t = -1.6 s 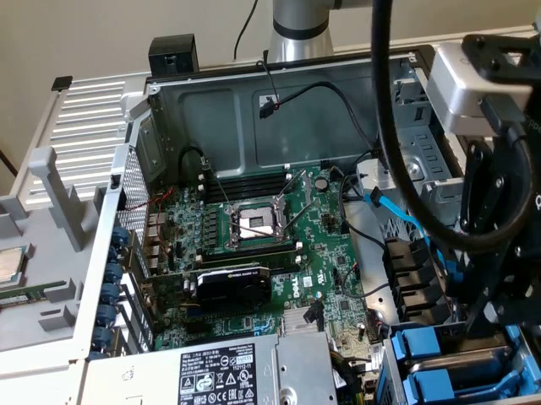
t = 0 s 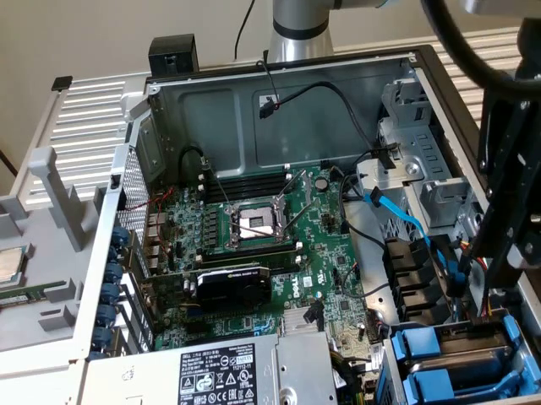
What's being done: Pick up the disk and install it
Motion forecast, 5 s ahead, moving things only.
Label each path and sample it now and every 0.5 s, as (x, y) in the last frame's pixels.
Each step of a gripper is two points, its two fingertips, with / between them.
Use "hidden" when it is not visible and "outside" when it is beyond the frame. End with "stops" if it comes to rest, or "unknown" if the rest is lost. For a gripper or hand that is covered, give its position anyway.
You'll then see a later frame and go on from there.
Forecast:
black Robotiq gripper: (478, 256)/(499, 286) (479, 254)/(499, 284) (480, 252)/(499, 282) (480, 251)/(500, 280) (478, 253)/(497, 280) (469, 264)/(485, 279) (465, 270)/(476, 280) (459, 278)/(468, 286) (453, 287)/(460, 294) (451, 289)/(458, 296) (449, 289)/(456, 297)

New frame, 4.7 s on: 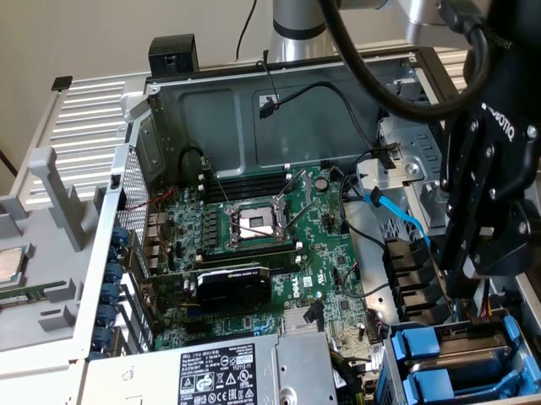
black Robotiq gripper: (451, 289)/(457, 297) (449, 289)/(456, 297) (447, 289)/(454, 296) (445, 288)/(452, 296) (443, 288)/(450, 295) (441, 286)/(450, 294) (440, 285)/(450, 293) (440, 285)/(450, 293) (440, 285)/(450, 293) (441, 288)/(451, 295) (444, 293)/(452, 300)

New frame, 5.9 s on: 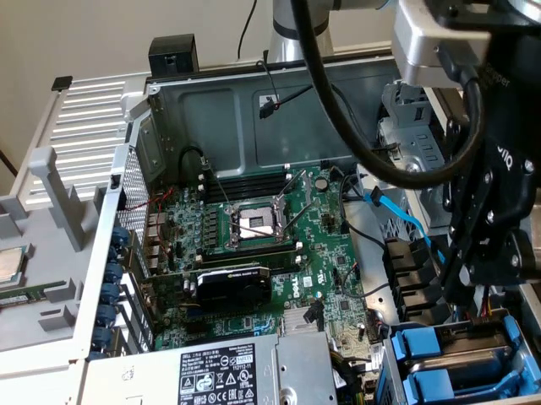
black Robotiq gripper: (448, 299)/(456, 306) (449, 305)/(456, 313) (449, 310)/(456, 318) (449, 315)/(456, 323) (448, 316)/(456, 324) (448, 317)/(455, 325) (447, 317)/(455, 326) (447, 317)/(454, 326) stops

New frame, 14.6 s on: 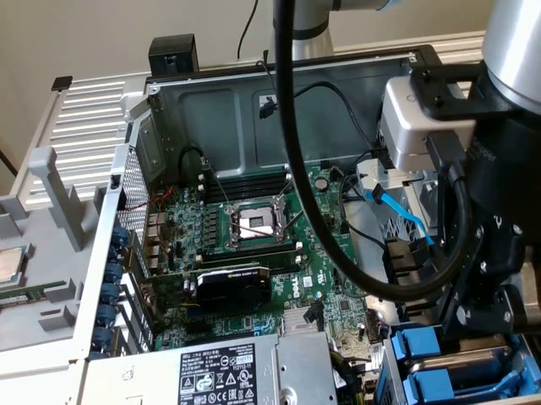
black Robotiq gripper: (443, 329)/(451, 337) (444, 330)/(451, 338) (444, 330)/(451, 338) (444, 330)/(451, 338) (445, 329)/(453, 338) (446, 329)/(454, 337) (448, 328)/(455, 337) (452, 324)/(459, 332) (458, 317)/(465, 325) (464, 310)/(471, 318) (470, 303)/(477, 311)

